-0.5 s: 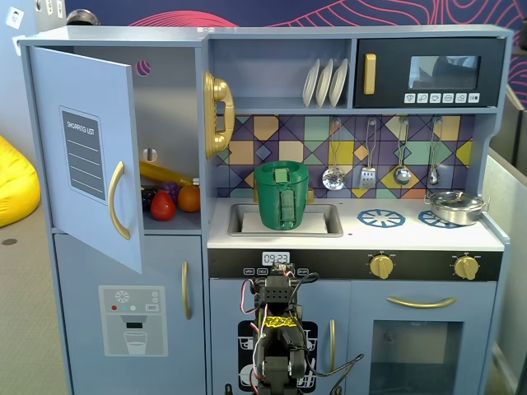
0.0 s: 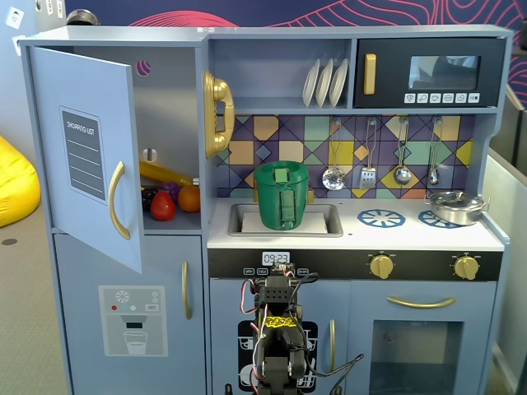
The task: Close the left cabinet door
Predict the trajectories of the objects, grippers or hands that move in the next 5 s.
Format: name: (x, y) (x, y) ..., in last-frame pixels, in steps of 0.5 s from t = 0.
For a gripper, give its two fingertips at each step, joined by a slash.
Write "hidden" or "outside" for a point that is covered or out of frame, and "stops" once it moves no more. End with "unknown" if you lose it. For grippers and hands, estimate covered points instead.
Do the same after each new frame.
blue cabinet door with shopping list: (89, 153) (89, 153) (89, 153) (91, 152) (97, 150) (103, 148) (111, 143) (119, 137) stops
black robot gripper: (275, 284)/(282, 284) (209, 296)/(215, 291) (144, 307)/(148, 298) (105, 305)/(108, 293) (105, 283)/(110, 272) (105, 260)/(112, 251) (123, 239)/(132, 231) (158, 227)/(169, 219) (178, 236)/(187, 229) (238, 257)/(247, 253) (273, 274)/(282, 274)

